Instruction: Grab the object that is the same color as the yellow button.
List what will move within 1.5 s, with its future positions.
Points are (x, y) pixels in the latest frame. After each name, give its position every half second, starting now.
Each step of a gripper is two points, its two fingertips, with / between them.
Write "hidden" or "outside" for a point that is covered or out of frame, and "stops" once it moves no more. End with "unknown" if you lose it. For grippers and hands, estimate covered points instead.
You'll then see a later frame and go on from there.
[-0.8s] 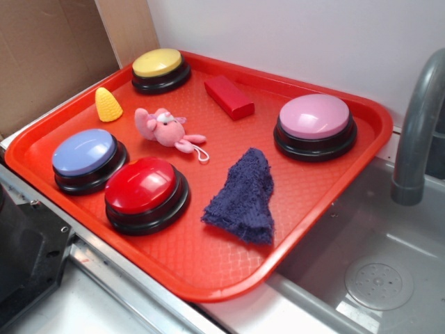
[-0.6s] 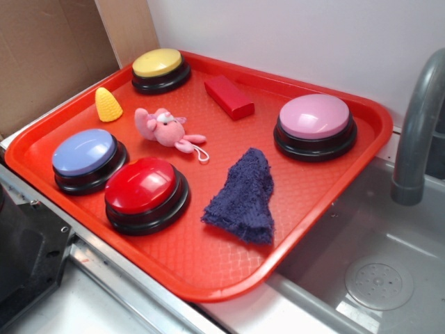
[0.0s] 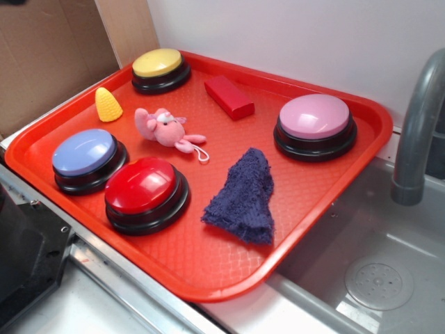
robot's right gripper: outside/(27, 8) (39, 42)/(75, 49) (84, 85)/(117, 95) (89, 97)/(121, 109)

